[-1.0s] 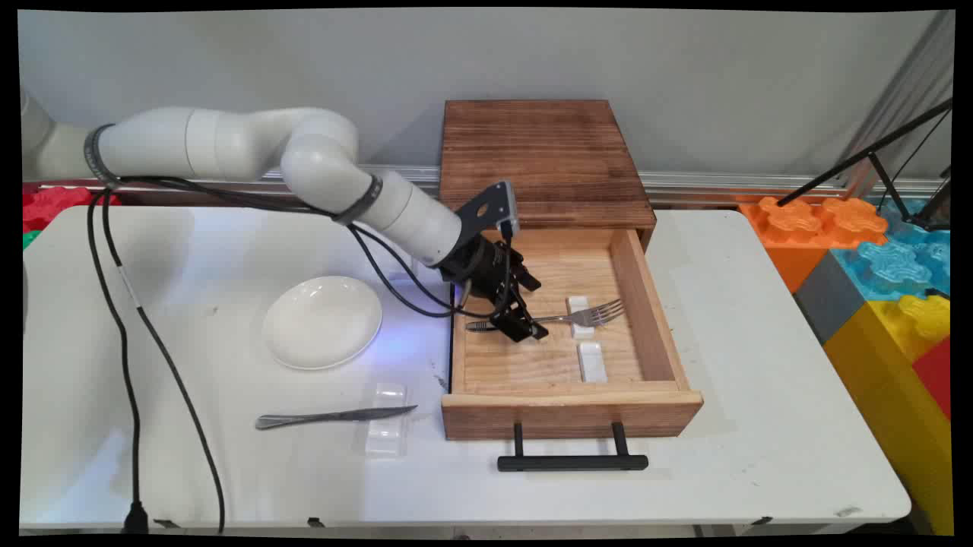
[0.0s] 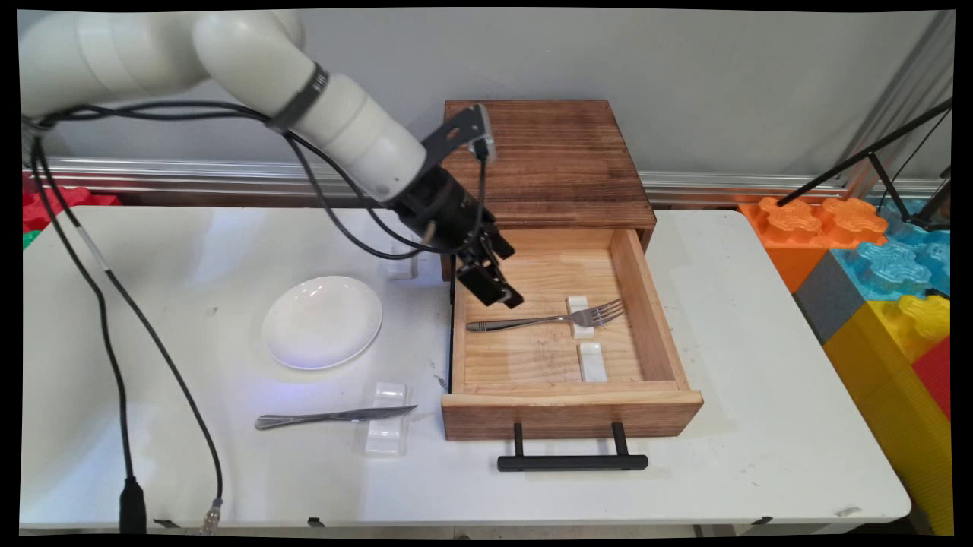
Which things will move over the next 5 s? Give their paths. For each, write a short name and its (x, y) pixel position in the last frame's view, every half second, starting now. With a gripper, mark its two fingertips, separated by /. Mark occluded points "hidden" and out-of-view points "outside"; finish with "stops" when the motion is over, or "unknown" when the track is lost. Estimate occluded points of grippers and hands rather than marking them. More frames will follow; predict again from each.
robot gripper: (518, 302)/(509, 252) (467, 320)/(463, 267) (415, 338)/(417, 282) (368, 365)/(376, 305) (339, 403)/(351, 341) (323, 427)/(338, 365) (320, 435)/(334, 375) (325, 435)/(336, 380) (329, 428)/(336, 395) (332, 420)/(335, 408) (324, 407)/(327, 395)

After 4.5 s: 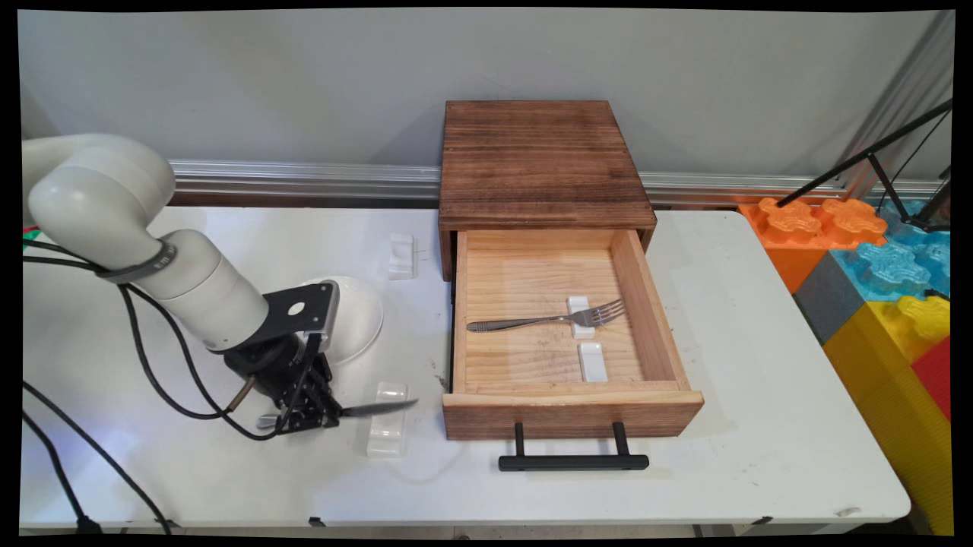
silver table knife: (336, 413) (329, 400) (321, 386) (316, 361) (338, 318) (405, 288) (473, 284) (534, 296) (565, 316) (571, 335) (565, 347)
robot gripper: (333, 421)/(336, 409) (325, 408)/(328, 396) (317, 395)/(320, 382) (312, 371)/(315, 358) (332, 329)/(335, 315) (399, 300)/(401, 286) (467, 297)/(468, 283) (528, 308)/(527, 295) (560, 329)/(558, 314) (565, 347)/(563, 334) (558, 358)/(557, 345)

